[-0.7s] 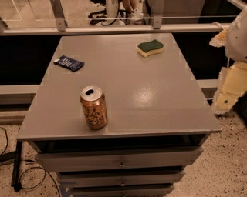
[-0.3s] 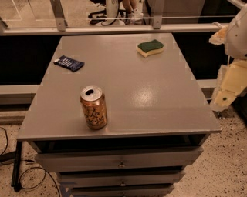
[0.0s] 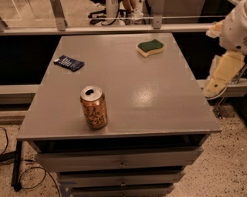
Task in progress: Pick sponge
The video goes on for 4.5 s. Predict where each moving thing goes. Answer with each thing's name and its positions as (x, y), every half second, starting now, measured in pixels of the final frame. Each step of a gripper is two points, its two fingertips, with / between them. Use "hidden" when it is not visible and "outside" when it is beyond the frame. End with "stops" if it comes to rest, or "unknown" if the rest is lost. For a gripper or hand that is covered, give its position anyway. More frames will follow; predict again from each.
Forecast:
green and yellow sponge: (150, 48) (150, 48) (150, 48) (150, 48) (150, 48) (150, 48) (150, 48) (150, 48) (151, 47) (152, 42)
robot gripper: (207, 95)/(207, 83) (190, 70)/(192, 60) (180, 61)/(183, 52) (174, 60)/(178, 51) (162, 58)/(167, 49) (150, 56)/(156, 46) (147, 56)/(152, 45) (147, 55)/(151, 44) (151, 52)/(152, 43) (152, 47)/(155, 39)

